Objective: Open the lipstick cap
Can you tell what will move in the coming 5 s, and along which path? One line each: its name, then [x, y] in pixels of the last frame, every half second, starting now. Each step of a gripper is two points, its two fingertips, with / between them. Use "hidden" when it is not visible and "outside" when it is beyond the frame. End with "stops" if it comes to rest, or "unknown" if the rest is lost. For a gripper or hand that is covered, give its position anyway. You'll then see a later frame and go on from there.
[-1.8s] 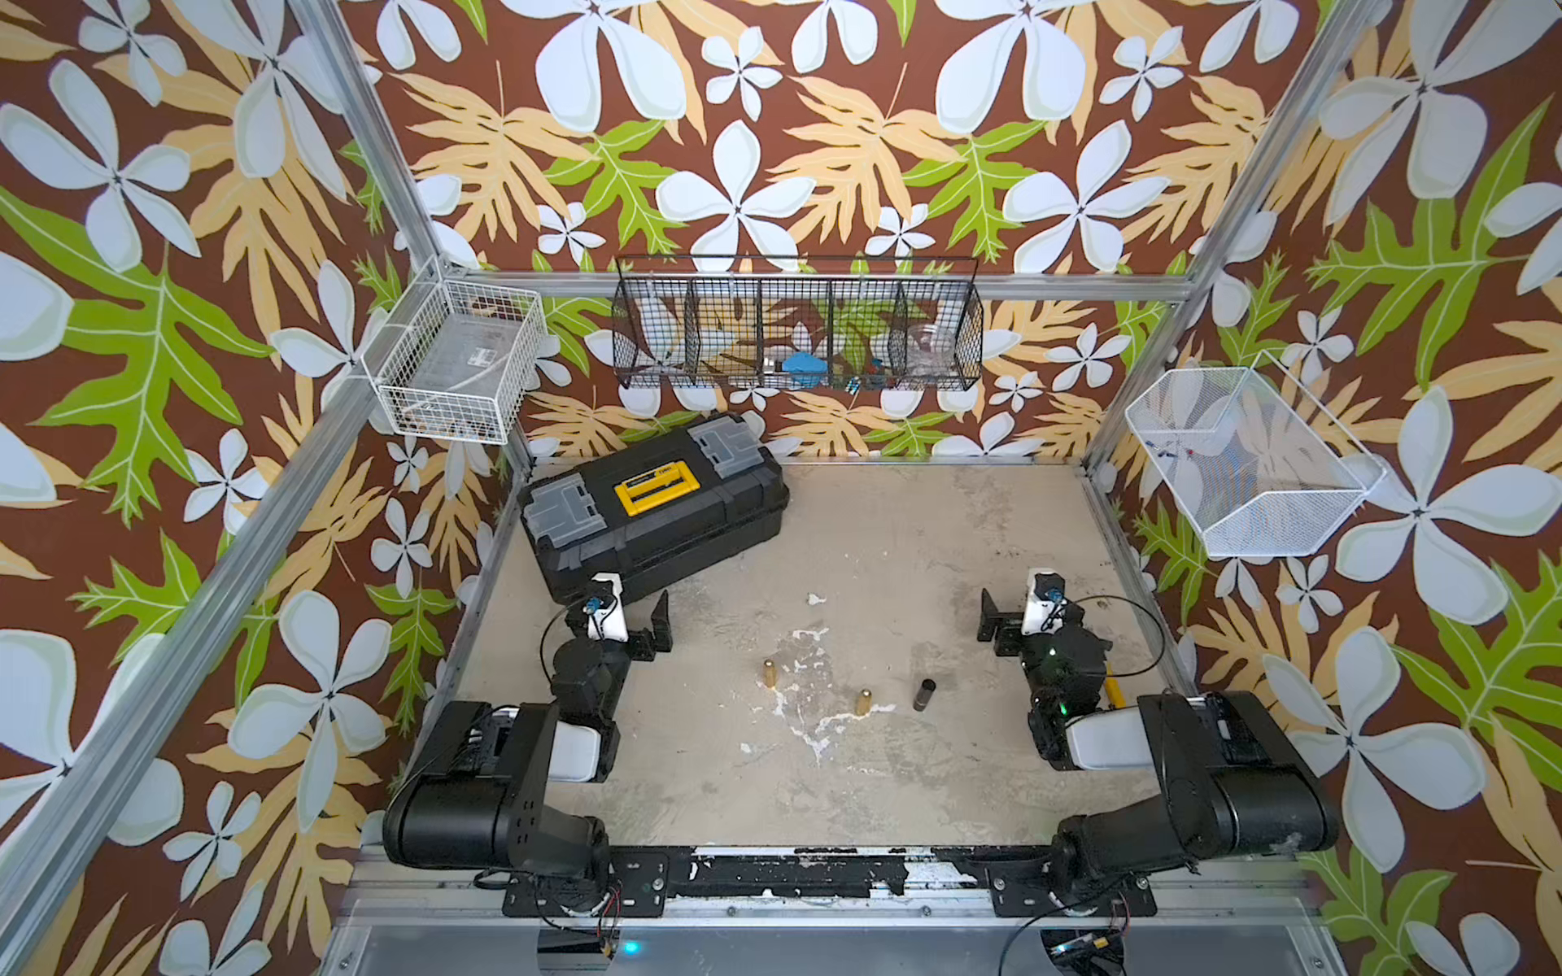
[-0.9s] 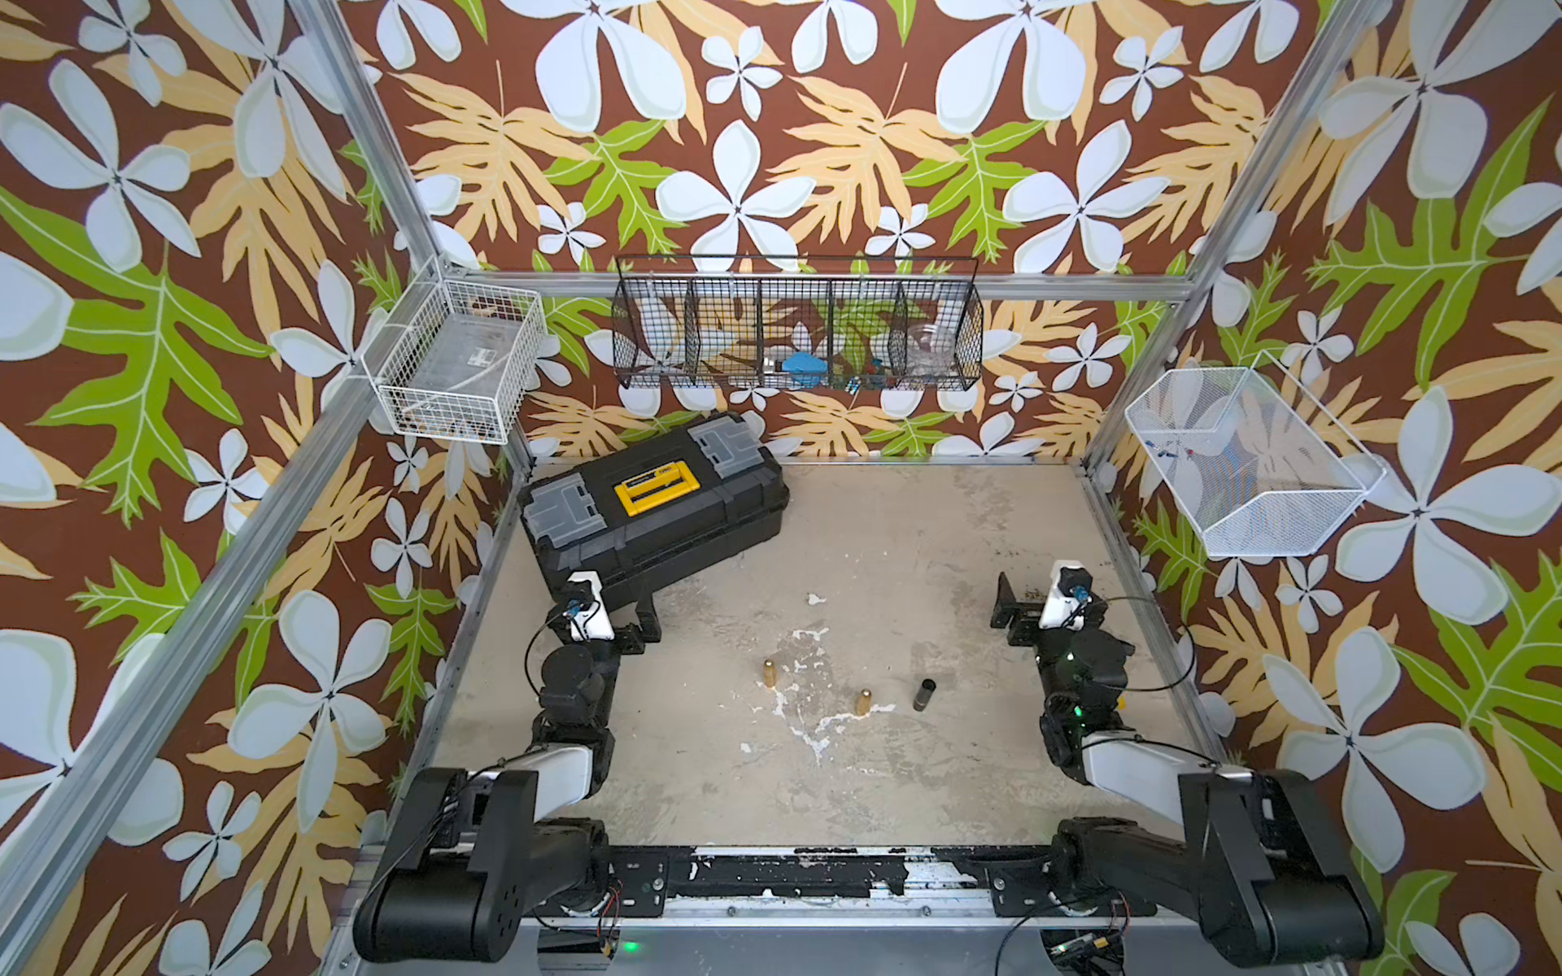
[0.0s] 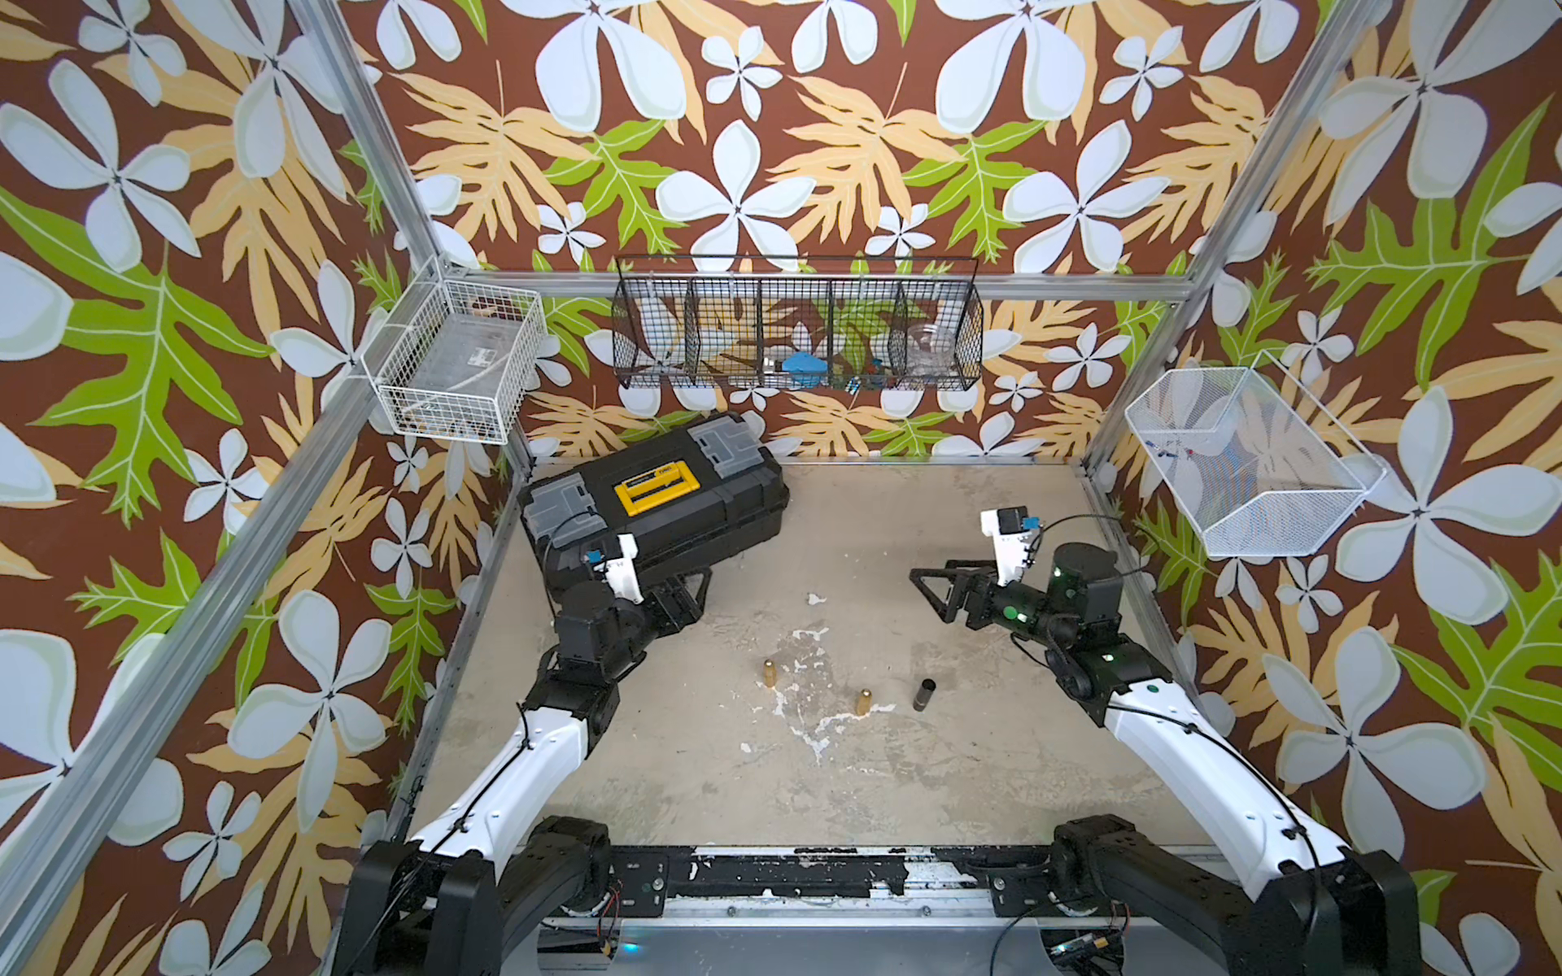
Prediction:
first gold lipstick body: [769, 676] [769, 676] [769, 676] [769, 676] [769, 676] hidden hidden hidden hidden hidden [813, 622]
first gold lipstick cap: [769, 666] [769, 666] [769, 666] [769, 666] hidden hidden hidden hidden hidden hidden [808, 612]
robot's left gripper: [672, 583]/[709, 571] [730, 624]/[763, 623] [735, 626]/[772, 632] [740, 629]/[776, 634] [749, 647]/[778, 652] [759, 656]/[785, 661] [758, 658]/[782, 664] [761, 658]/[781, 663] [765, 662]/[781, 666] [771, 660]/[782, 663] [801, 608]/[812, 613]
robot's right gripper: [913, 574]/[946, 566] [836, 647]/[865, 617] [827, 672]/[853, 637] [835, 664]/[867, 629] [835, 661]/[868, 629] [830, 665]/[862, 634] [824, 669]/[855, 637] [824, 669]/[856, 637] [825, 666]/[859, 635] [827, 663]/[861, 631] [840, 647]/[870, 614]

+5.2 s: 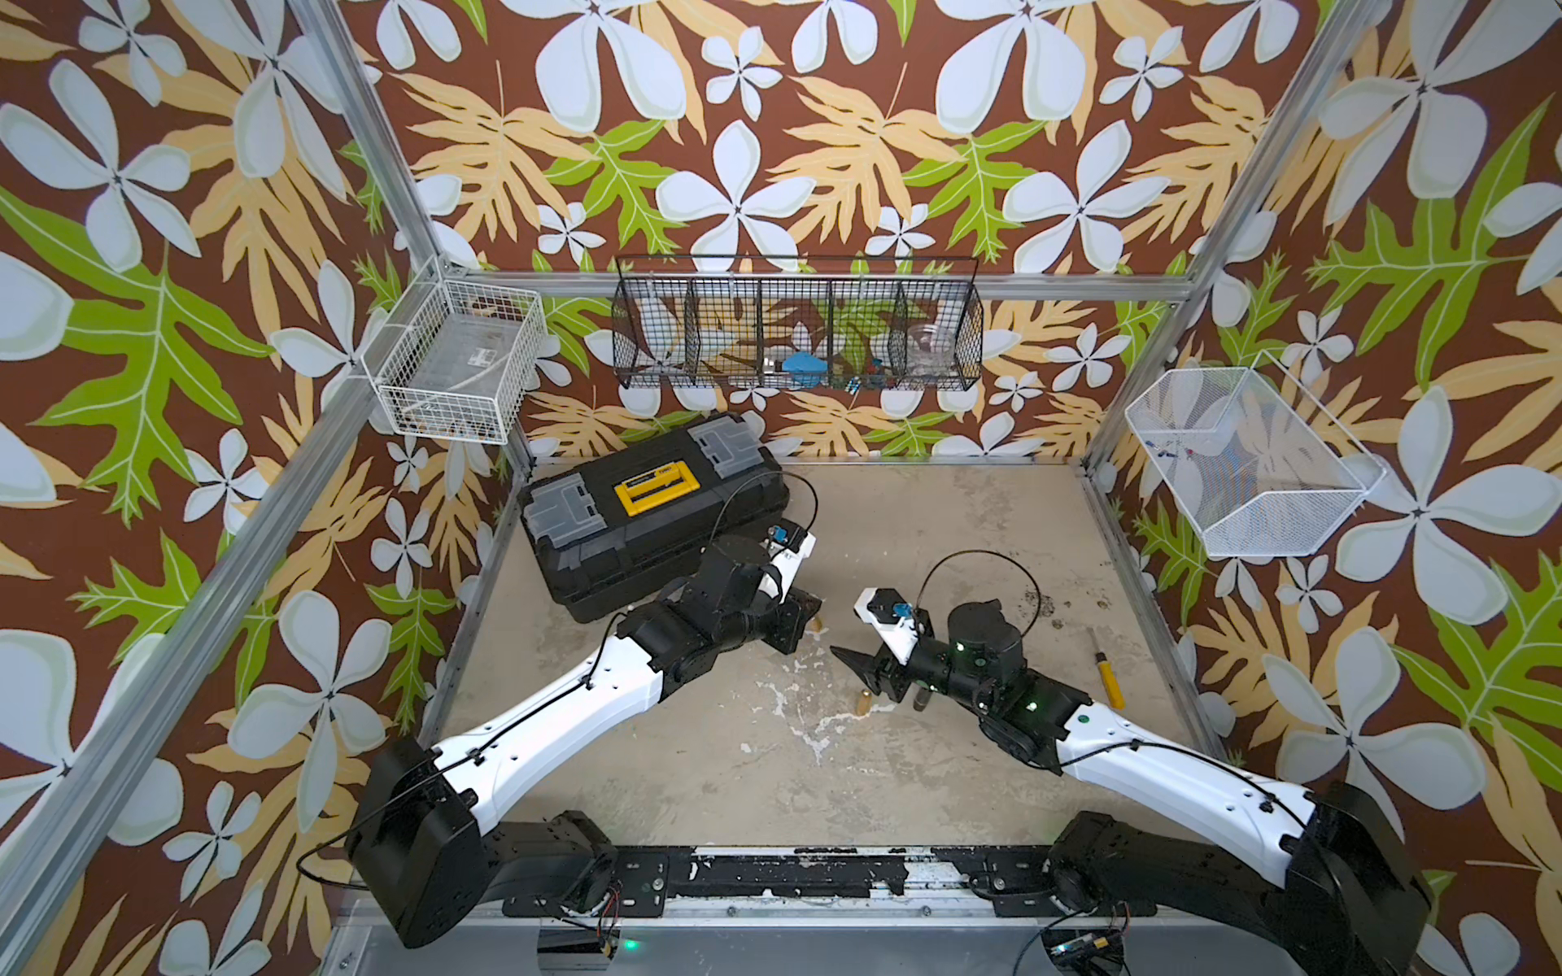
first gold lipstick body: [813, 622] [815, 625] [815, 627] [815, 627] [815, 627] [817, 629] [825, 637] [849, 610] stops
robot's left gripper: [809, 600]/[820, 606] [813, 604]/[824, 610] [816, 606]/[826, 612] [817, 607]/[826, 613] [816, 607]/[826, 614] [814, 609]/[824, 615] [808, 593]/[818, 599] [766, 615]/[778, 618] [758, 636]/[769, 638] [754, 649]/[765, 650] [746, 642]/[775, 648]
robot's right gripper: [832, 649]/[855, 614] [820, 640]/[834, 611] [811, 631]/[821, 608] [810, 635]/[818, 616] [811, 633]/[816, 620] [812, 636]/[817, 624] [820, 647]/[825, 635] [844, 620]/[851, 608] stops

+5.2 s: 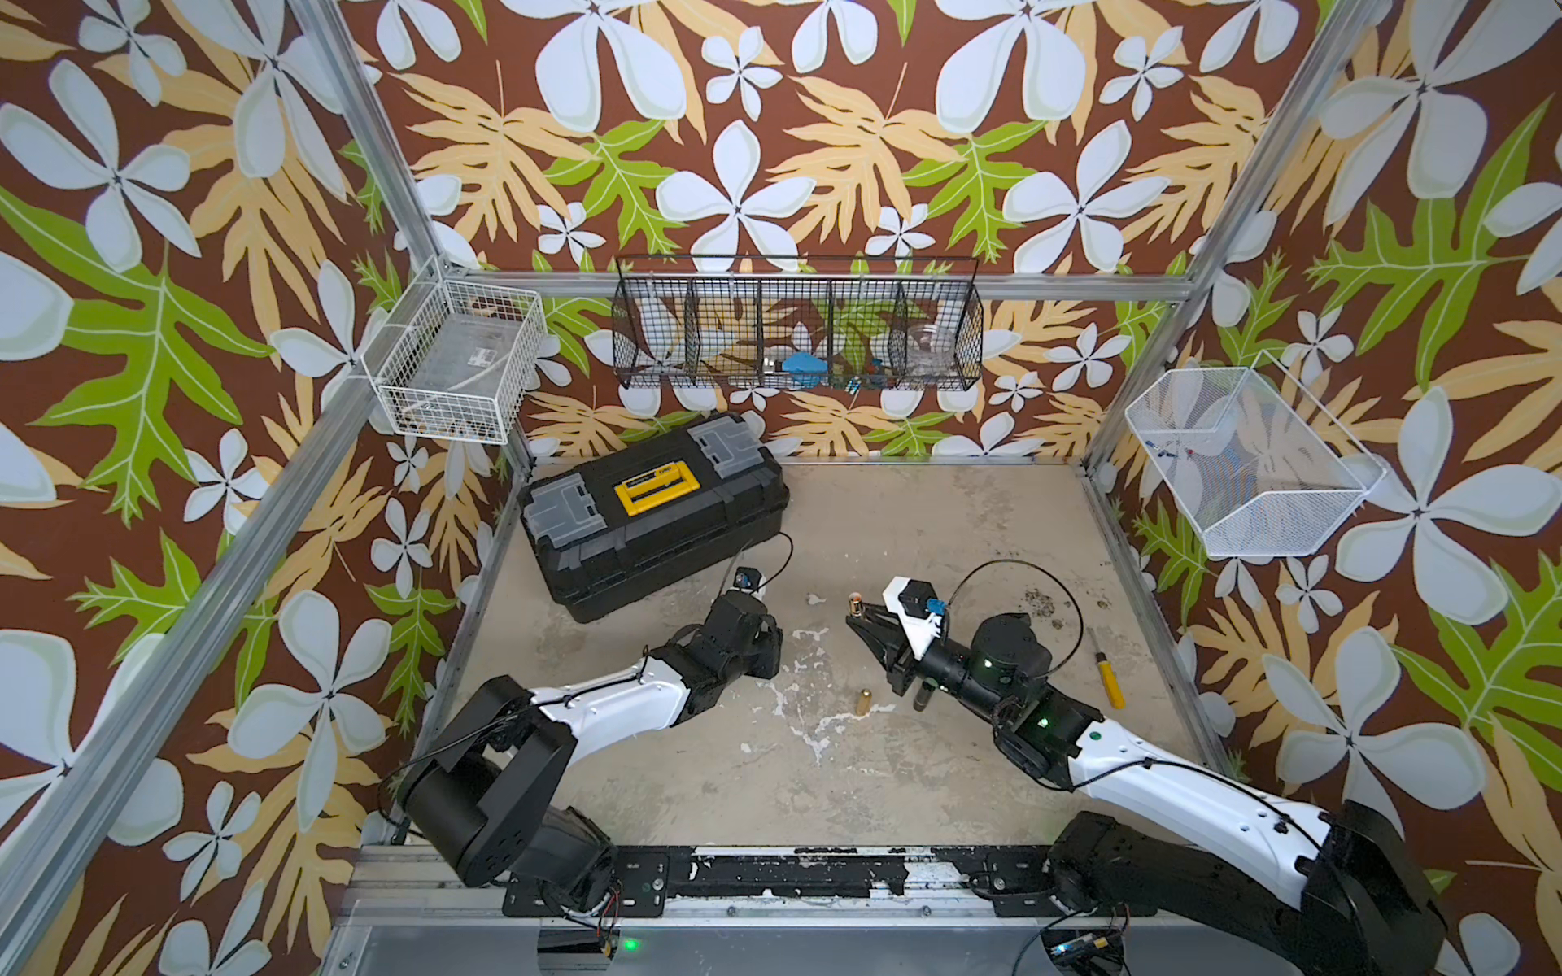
first gold lipstick body: [854, 608] [851, 615] [845, 630] [835, 643] [828, 647] [827, 644] [824, 640] [813, 642] [800, 654] [792, 660] [788, 661]
robot's left gripper: [749, 632]/[781, 638] [775, 592]/[804, 611] [816, 624]/[829, 659] [826, 619]/[840, 652] [833, 631]/[840, 648] [835, 631]/[840, 641] [833, 625]/[838, 636] [808, 632]/[815, 640] [798, 643]/[806, 650] stops
robot's right gripper: [848, 619]/[856, 609] [846, 622]/[854, 612] [839, 640]/[845, 627] [829, 655]/[834, 642] [823, 660]/[827, 646] [822, 658]/[826, 644] [822, 663]/[831, 638] [857, 650]/[877, 618] [886, 621]/[916, 599] stops

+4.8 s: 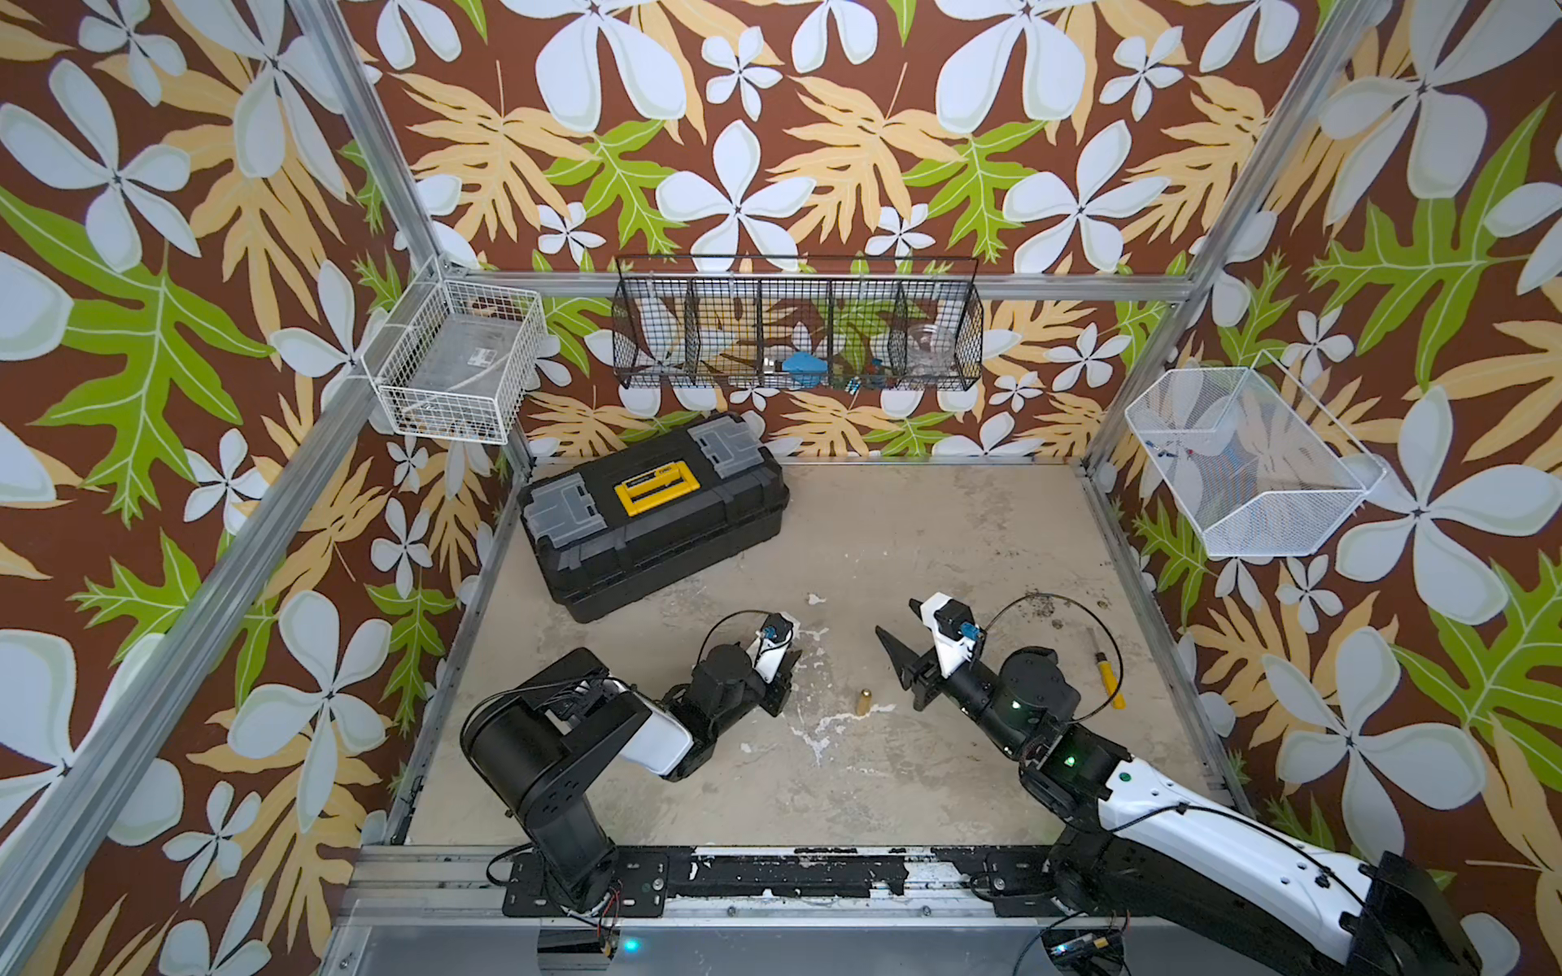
robot's left gripper: [791, 647]/[799, 653] [788, 646]/[796, 652] [782, 645]/[797, 657] [776, 633]/[804, 655] [802, 633]/[824, 658] [849, 672]/[866, 702] [859, 676]/[876, 704] [862, 683]/[876, 709] [864, 686]/[877, 709] [865, 690]/[873, 703] [869, 663]/[876, 675]
robot's right gripper: [878, 628]/[909, 603] [877, 629]/[909, 604] [879, 628]/[910, 603] [879, 628]/[911, 603] [904, 603]/[941, 588] [929, 600]/[961, 600] [918, 601]/[948, 599] [924, 640]/[952, 637] stops

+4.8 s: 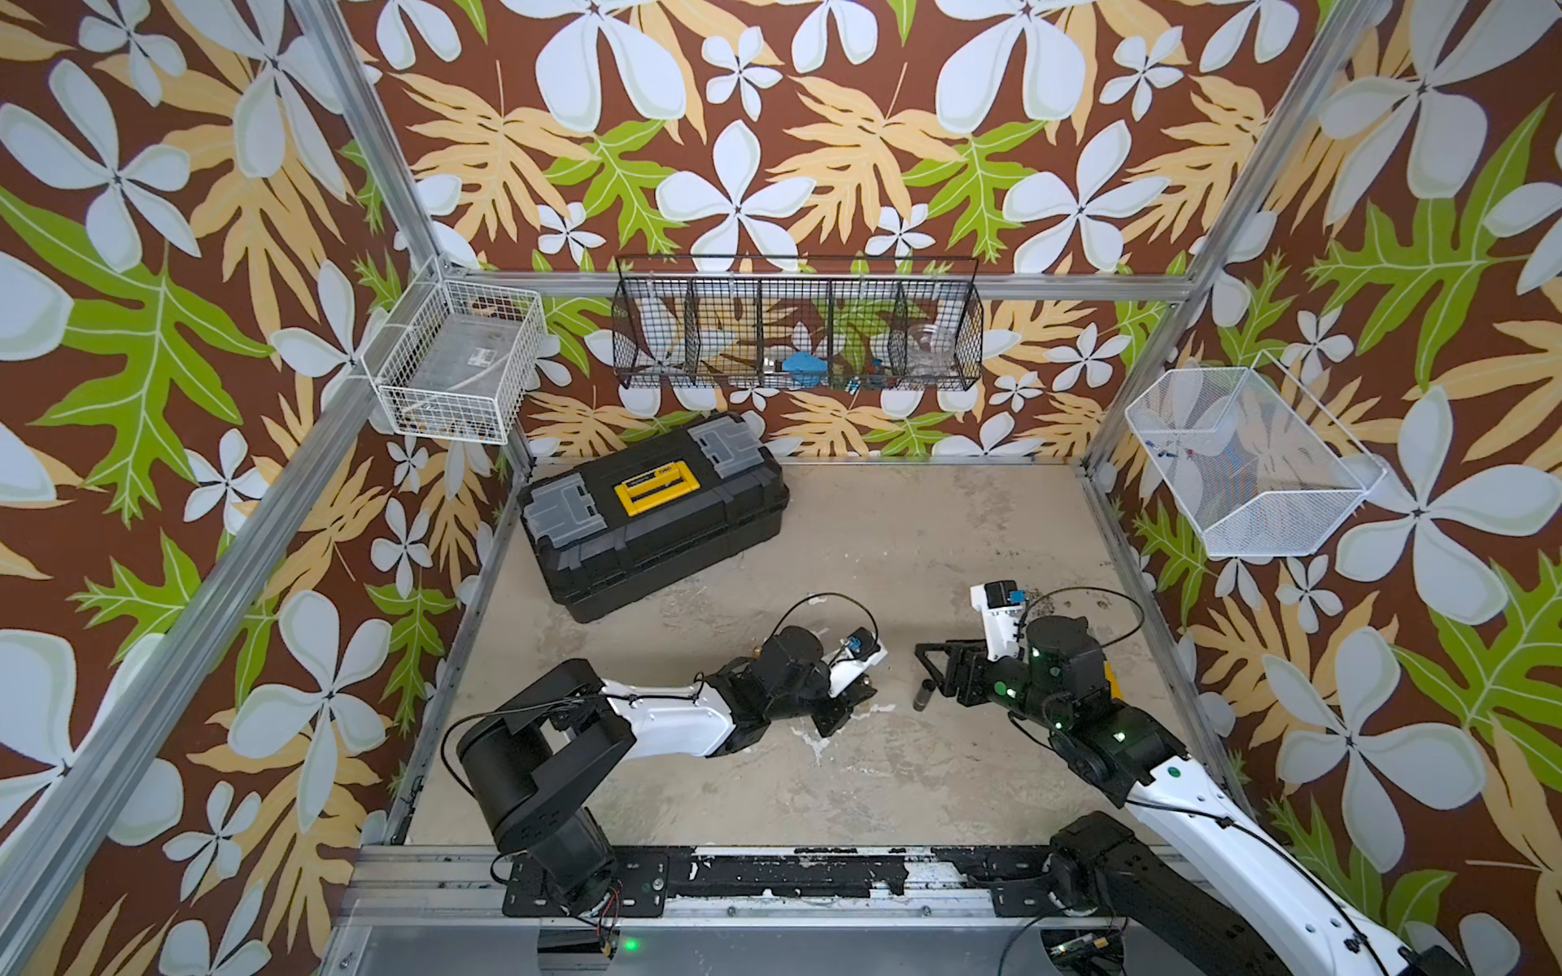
second gold lipstick body: [864, 698] [848, 654] [841, 624] [854, 630] [857, 634] [857, 634] [857, 637] [862, 649] [882, 630] [904, 613] [914, 605]
second gold lipstick cap: [866, 686] [848, 641] [839, 609] [852, 618] [854, 620] [854, 620] [854, 620] [854, 612] [835, 614] [824, 646] hidden
robot's left gripper: [868, 681]/[874, 693] [851, 619]/[860, 630] [836, 606]/[845, 616] [855, 614]/[863, 626] [859, 620]/[866, 631] [860, 620]/[867, 632] [859, 622]/[866, 634] [859, 612]/[866, 623] [833, 596]/[843, 605] [816, 649]/[825, 657] [822, 670]/[829, 680]
robot's right gripper: [917, 649]/[944, 646] [908, 626]/[934, 617] [879, 663]/[900, 631] [858, 651]/[871, 623] [854, 645]/[862, 626] [854, 644]/[859, 630] [853, 648]/[858, 636] [856, 661]/[860, 650] [871, 645]/[877, 634] [903, 618]/[912, 610] [905, 614]/[914, 608]

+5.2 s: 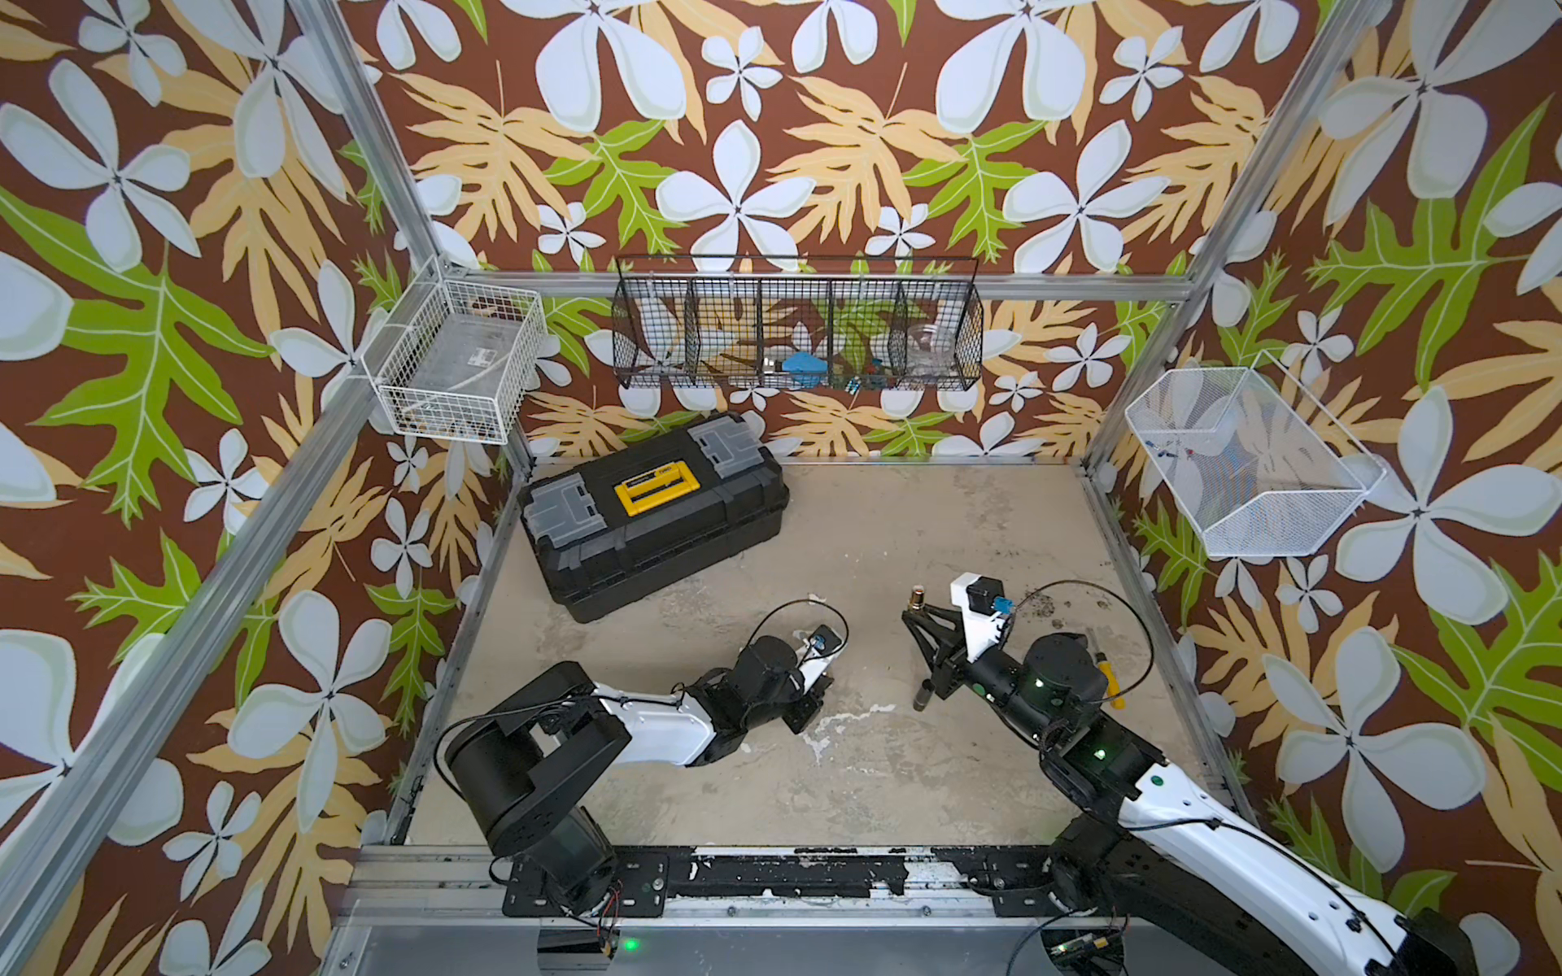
second gold lipstick body: [915, 603] [911, 605] [910, 605] [909, 607] [892, 628] [878, 651] stops
robot's left gripper: [823, 673]/[831, 682] [820, 676]/[829, 685] [813, 672]/[827, 688] [818, 659]/[839, 681] [831, 630]/[852, 659] [866, 626]/[882, 663] [877, 633]/[888, 662] [877, 634]/[888, 660] [880, 641]/[885, 654] stops
robot's right gripper: [904, 614]/[913, 608] [900, 616]/[909, 610] [899, 615]/[907, 609] [898, 616]/[906, 610] [883, 636]/[890, 629] [871, 663]/[877, 652] [868, 668]/[873, 657] [868, 669]/[872, 658] [868, 669]/[873, 658] [868, 670]/[875, 654] [867, 670]/[883, 641]

